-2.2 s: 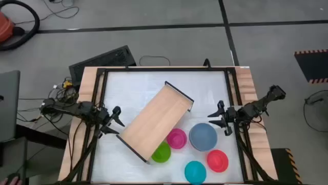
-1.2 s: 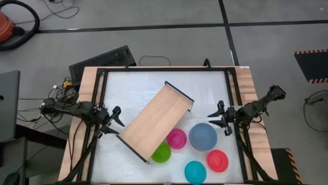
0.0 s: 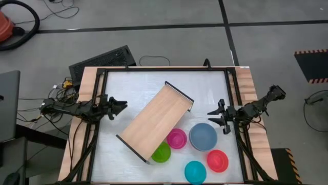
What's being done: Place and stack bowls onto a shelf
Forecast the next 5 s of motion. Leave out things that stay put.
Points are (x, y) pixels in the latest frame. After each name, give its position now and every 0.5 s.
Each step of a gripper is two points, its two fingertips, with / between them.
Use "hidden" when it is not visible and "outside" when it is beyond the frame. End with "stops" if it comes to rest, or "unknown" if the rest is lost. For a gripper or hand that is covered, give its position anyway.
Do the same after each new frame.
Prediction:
robot's left gripper: (128, 102)/(128, 106) (127, 101)/(127, 104) (118, 91)/(114, 93) (146, 88)/(148, 96) (184, 103)/(184, 113) (189, 113)/(188, 122) (183, 100)/(183, 110) (170, 92)/(171, 102) (167, 97)/(167, 107) stops
robot's right gripper: (208, 119)/(207, 114) (210, 118)/(208, 113) (212, 110)/(211, 105) (209, 108)/(209, 104) (212, 95)/(214, 91) (213, 95)/(214, 92) (221, 97)/(222, 94) (222, 119)/(224, 116) (216, 125)/(220, 119) (212, 129)/(216, 123) (213, 128)/(215, 125)

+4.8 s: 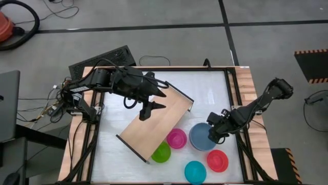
grey-blue bowl: (203, 137) (204, 135) (206, 134) (204, 127) (200, 121) (194, 117) (193, 113) (194, 112) (187, 113) (171, 118) (155, 124)
robot's left gripper: (166, 97)/(166, 107) (166, 97)/(166, 107) (166, 96)/(166, 105) (177, 104)/(173, 113) (182, 105)/(176, 110) (184, 110)/(178, 114) (184, 112)/(178, 114) (179, 113)/(179, 113) (177, 107)/(177, 107) (159, 109)/(159, 109) (142, 141)/(142, 141)
robot's right gripper: (212, 130)/(216, 124) (214, 127)/(215, 127) (212, 123)/(213, 123) (211, 118)/(212, 118) (207, 111)/(207, 110) (201, 105)/(201, 105) (199, 103)/(200, 102) (198, 103)/(198, 102) (195, 92)/(197, 89) (210, 70)/(211, 67) (212, 64)/(213, 62)

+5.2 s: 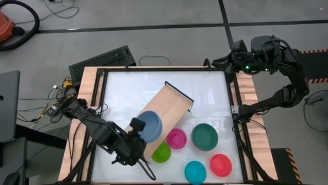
grey-blue bowl: (148, 126) (142, 132) (141, 131) (141, 131) (142, 130) (142, 131) (141, 132) (143, 134) stops
robot's left gripper: (140, 142)/(140, 142) (135, 146)/(135, 146) (133, 143)/(133, 144) (139, 132)/(139, 132) (138, 135)/(138, 135) (132, 145)/(132, 145) (132, 145)/(132, 146) (133, 144)/(132, 146) (137, 142)/(133, 148) (145, 125)/(143, 133) (138, 96)/(139, 104)
robot's right gripper: (211, 65)/(212, 62) (211, 65)/(213, 63) (211, 66)/(213, 63) (211, 66)/(213, 63) (211, 66)/(213, 63) (211, 66)/(212, 63) (211, 66)/(212, 63) (211, 66)/(212, 63) (211, 66)/(212, 63) (208, 86)/(209, 83) (212, 113)/(214, 110)

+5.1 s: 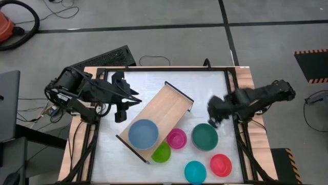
red bowl: (221, 165) (221, 165) (221, 165) (221, 165) (222, 166) (224, 164) (215, 124) (201, 114) (192, 114) (187, 114) (188, 115)
robot's left gripper: (139, 95)/(140, 103) (140, 94)/(140, 103) (144, 93)/(142, 104) (144, 92)/(143, 102) (144, 92)/(143, 102) (145, 92)/(142, 102) (158, 93)/(153, 100) (171, 98)/(165, 103) (177, 101)/(171, 106) (178, 107)/(171, 111) (180, 111)/(173, 116)
robot's right gripper: (216, 119)/(218, 116) (227, 147)/(232, 144) (221, 162)/(227, 158) (227, 160)/(232, 156) (230, 162)/(230, 161) (234, 163)/(235, 163) (222, 115)/(223, 114) (206, 109)/(206, 108) (193, 105)/(193, 104) (190, 107)/(190, 106) (190, 108)/(190, 107)

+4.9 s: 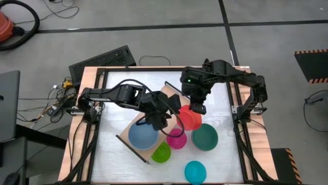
red bowl: (189, 118) (184, 103) (186, 105) (188, 107) (188, 104) (184, 94) (180, 85) (179, 84) (179, 85) (179, 85) (175, 86)
robot's left gripper: (179, 113)/(172, 117) (178, 102)/(172, 108) (173, 94)/(167, 99) (176, 96)/(169, 102) (182, 106)/(175, 110) (173, 92)/(169, 100) (172, 89)/(167, 95) (176, 88)/(170, 93) (171, 89)/(169, 91) (170, 90)/(170, 90) (166, 91)/(166, 91)
robot's right gripper: (190, 110)/(190, 109) (190, 97)/(190, 96) (190, 89)/(191, 88) (190, 96)/(190, 95) (189, 102)/(189, 101) (188, 88)/(188, 87) (184, 78)/(184, 77) (184, 79)/(185, 79) (184, 80)/(184, 79) (181, 80)/(183, 78) (191, 75)/(193, 70)

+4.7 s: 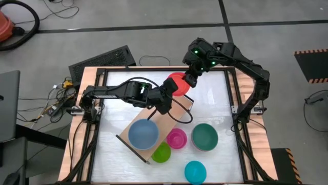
red bowl: (178, 84) (173, 88) (170, 96) stops
robot's left gripper: (168, 90)/(168, 90) (166, 98)/(166, 98) (166, 105)/(166, 105) (165, 106)/(165, 106) (163, 107)/(163, 107) (163, 101)/(161, 105) (162, 85)/(162, 92) (154, 81)/(153, 88) (153, 85)/(151, 91) (151, 86)/(150, 92) (150, 86)/(149, 93)
robot's right gripper: (182, 79)/(184, 76) (200, 72)/(202, 67) (216, 69)/(217, 65) (217, 70)/(218, 66) (217, 70)/(218, 66) (218, 78)/(220, 73) (201, 112)/(203, 106) (184, 128)/(187, 123) (180, 136)/(184, 130) (179, 149)/(180, 139) (180, 151)/(178, 142)

